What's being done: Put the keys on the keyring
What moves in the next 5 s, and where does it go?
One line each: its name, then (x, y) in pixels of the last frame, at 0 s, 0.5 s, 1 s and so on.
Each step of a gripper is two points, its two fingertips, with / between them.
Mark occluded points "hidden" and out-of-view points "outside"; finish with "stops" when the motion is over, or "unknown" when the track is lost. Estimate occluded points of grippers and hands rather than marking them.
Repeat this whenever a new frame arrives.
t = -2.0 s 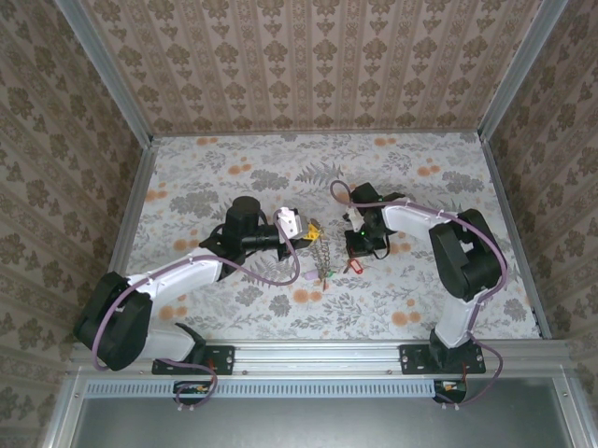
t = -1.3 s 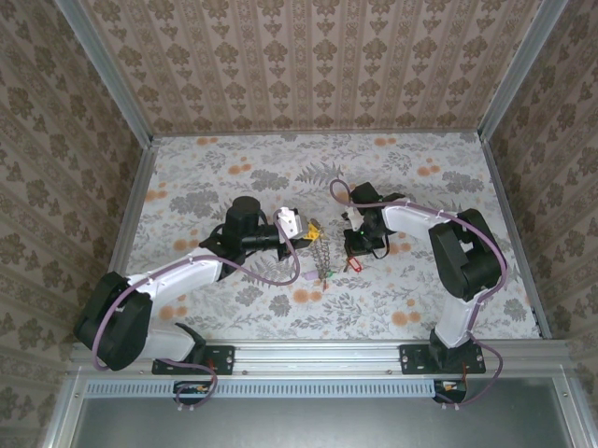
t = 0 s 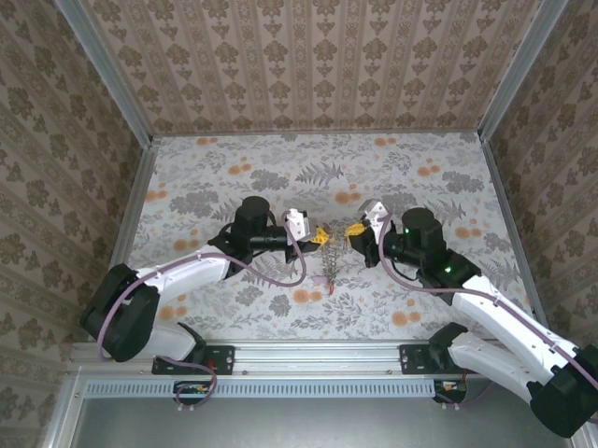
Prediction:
key with red tag: (347, 238) (336, 238) (342, 236) (339, 238) (334, 238) stops
robot's right gripper: (346, 232)/(346, 231) (334, 231)/(335, 231) (337, 226)/(337, 226) (338, 235)/(338, 234) (330, 233)/(330, 233) (329, 227)/(330, 226) stops

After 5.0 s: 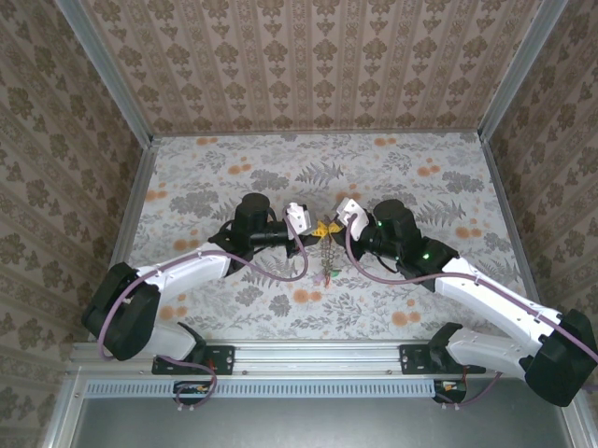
robot's right gripper: (331, 227)/(331, 227) (335, 224)/(335, 224) (336, 225)/(337, 223) (344, 227)/(351, 222) (340, 232)/(343, 226) (335, 237)/(337, 230) stops

